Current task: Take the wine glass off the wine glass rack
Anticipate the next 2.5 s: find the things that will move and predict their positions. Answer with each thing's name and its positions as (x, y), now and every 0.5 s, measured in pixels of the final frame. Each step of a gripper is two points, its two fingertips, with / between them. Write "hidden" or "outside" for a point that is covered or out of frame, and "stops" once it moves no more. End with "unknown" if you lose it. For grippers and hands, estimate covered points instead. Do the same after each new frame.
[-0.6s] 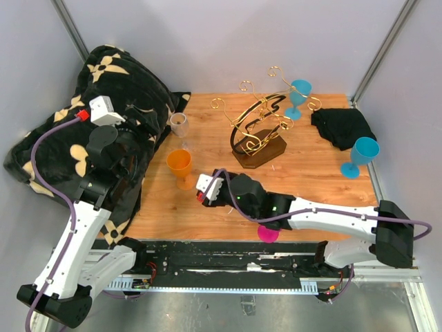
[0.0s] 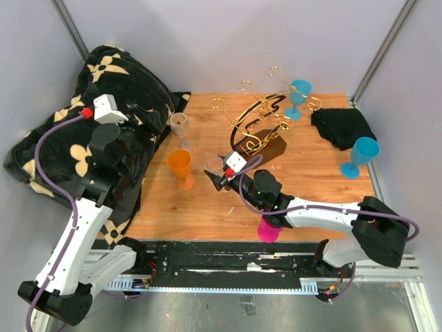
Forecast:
robot's left gripper: (137, 120)/(156, 111) (136, 118)/(156, 110) (136, 118)/(156, 110) (138, 118)/(158, 110) (144, 108)/(168, 100) (138, 111)/(165, 104)
robot's right gripper: (204, 169)/(215, 157) (203, 167)/(214, 157) (202, 169)/(212, 159) (198, 165)/(217, 146) (237, 106)/(265, 92) (305, 104)/(334, 102)

